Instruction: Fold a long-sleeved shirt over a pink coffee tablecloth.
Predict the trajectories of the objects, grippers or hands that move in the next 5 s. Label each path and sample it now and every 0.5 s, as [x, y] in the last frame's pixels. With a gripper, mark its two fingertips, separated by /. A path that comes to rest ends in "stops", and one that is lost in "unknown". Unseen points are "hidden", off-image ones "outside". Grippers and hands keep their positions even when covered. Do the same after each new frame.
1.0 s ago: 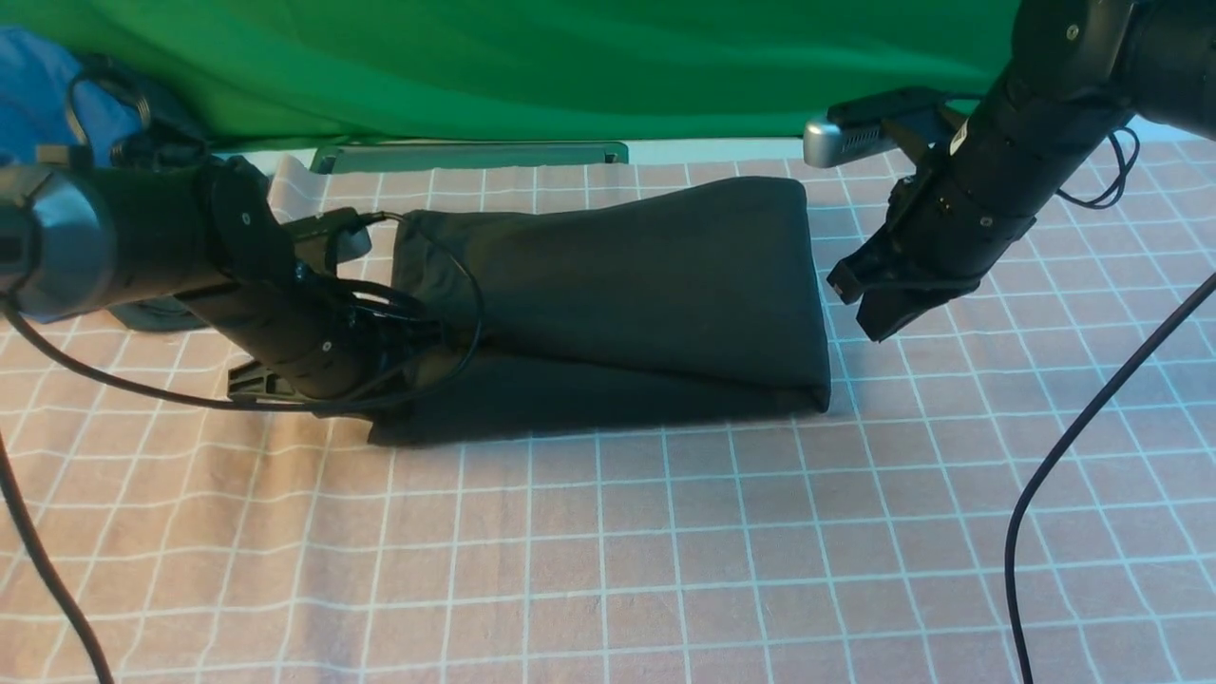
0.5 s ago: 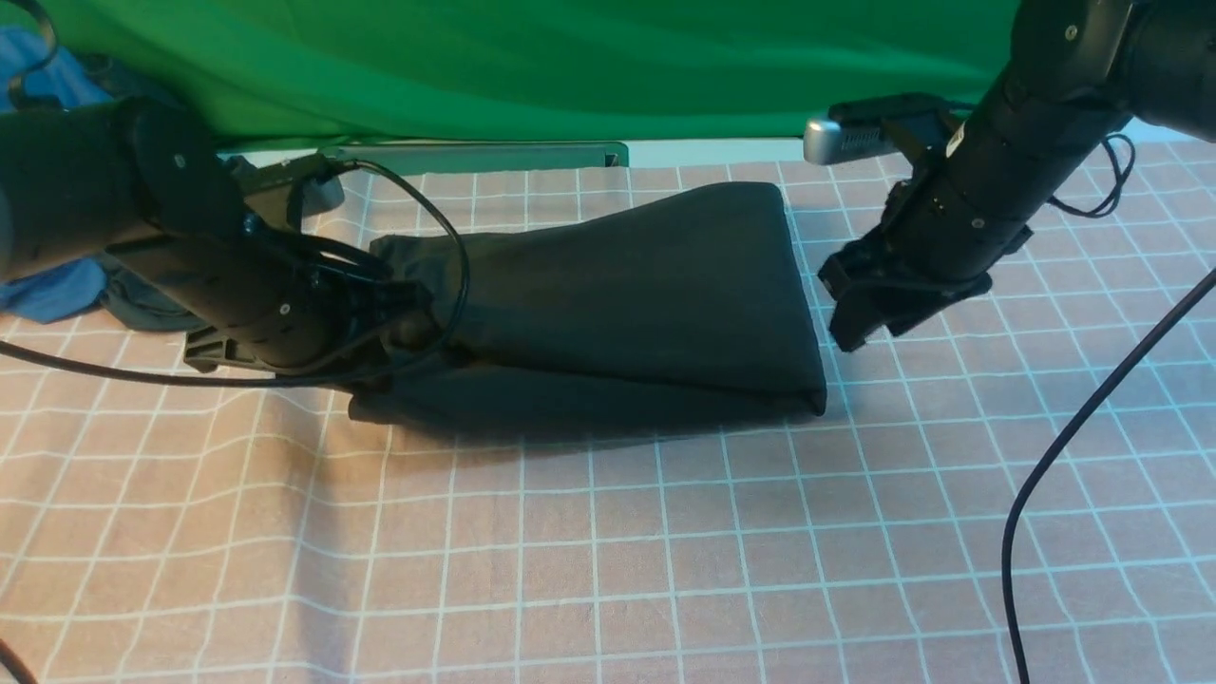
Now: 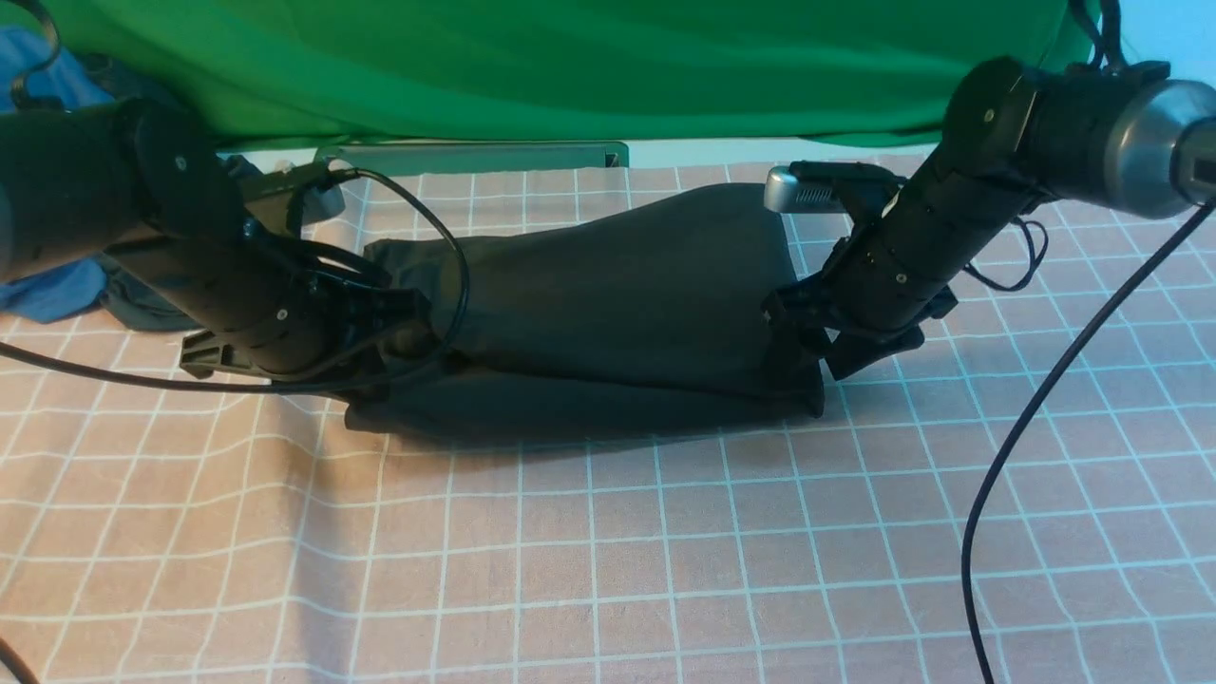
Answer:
dark long-sleeved shirt: [599, 321] [606, 336] [649, 453] [663, 495] [668, 514] [673, 528] stops
robot's left gripper: [371, 390]/[376, 389] [370, 392]/[375, 390] [357, 524]/[362, 522] [324, 633]/[353, 623] [389, 517]/[400, 514] [465, 516]/[467, 515] [237, 453]/[239, 453] [236, 461]/[238, 461] [233, 462]/[235, 462] [100, 461]/[102, 461] [91, 594]/[94, 593]
robot's right gripper: [767, 375]/[826, 370] [800, 385]/[810, 384] [913, 510]/[925, 508] [929, 622]/[964, 614] [968, 435]/[984, 427] outside outside outside stops

